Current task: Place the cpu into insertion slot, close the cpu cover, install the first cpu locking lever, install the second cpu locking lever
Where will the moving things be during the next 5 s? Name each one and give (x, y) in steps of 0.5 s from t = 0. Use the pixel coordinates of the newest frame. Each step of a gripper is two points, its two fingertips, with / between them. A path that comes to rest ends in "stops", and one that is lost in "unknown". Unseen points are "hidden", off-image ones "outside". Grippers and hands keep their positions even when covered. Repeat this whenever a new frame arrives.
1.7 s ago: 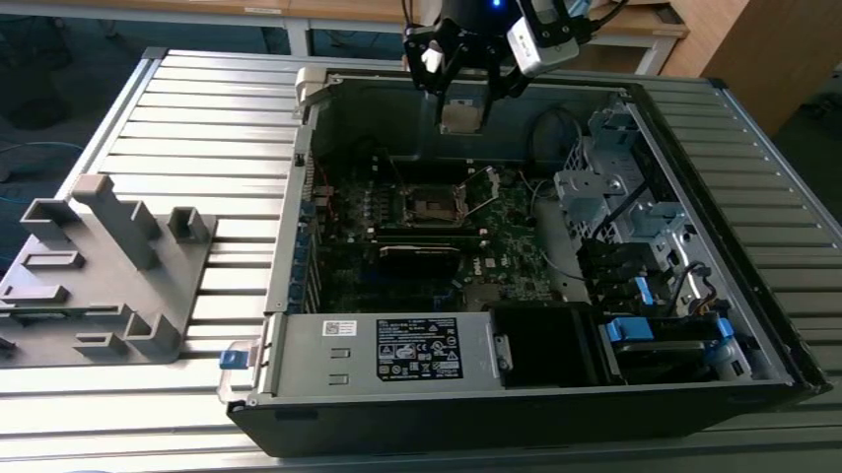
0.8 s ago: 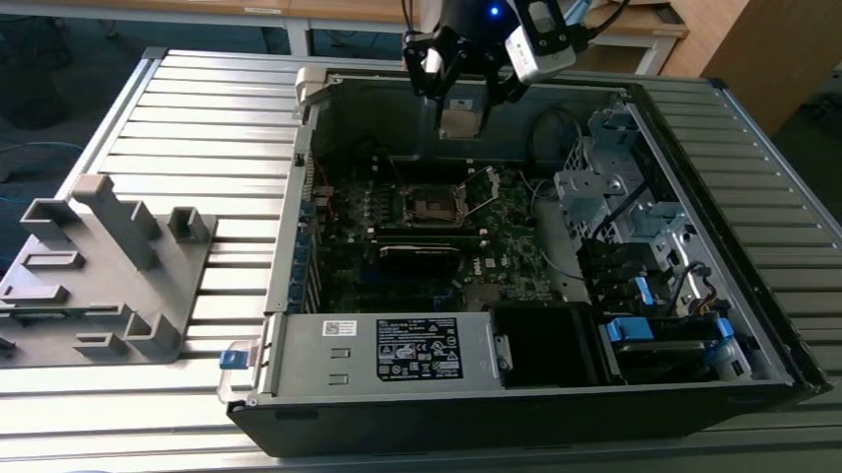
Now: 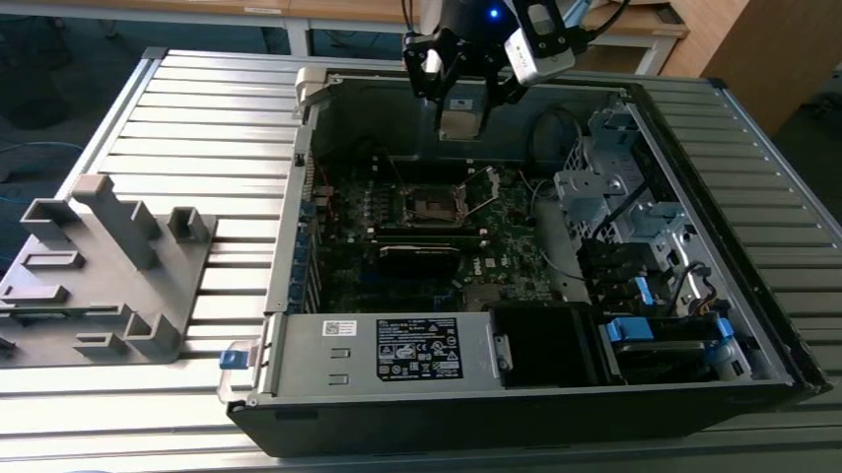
square silver CPU: (460, 125) (460, 126) (459, 129) (458, 134) (455, 141) (453, 145) (451, 147) (449, 152) stops
gripper: (476, 129)/(440, 128) (476, 129)/(440, 128) (476, 131)/(439, 130) (475, 136)/(439, 135) (472, 141)/(437, 140) (469, 147)/(434, 146) (468, 149)/(433, 148) (467, 152)/(432, 152) (465, 156)/(430, 156) stops

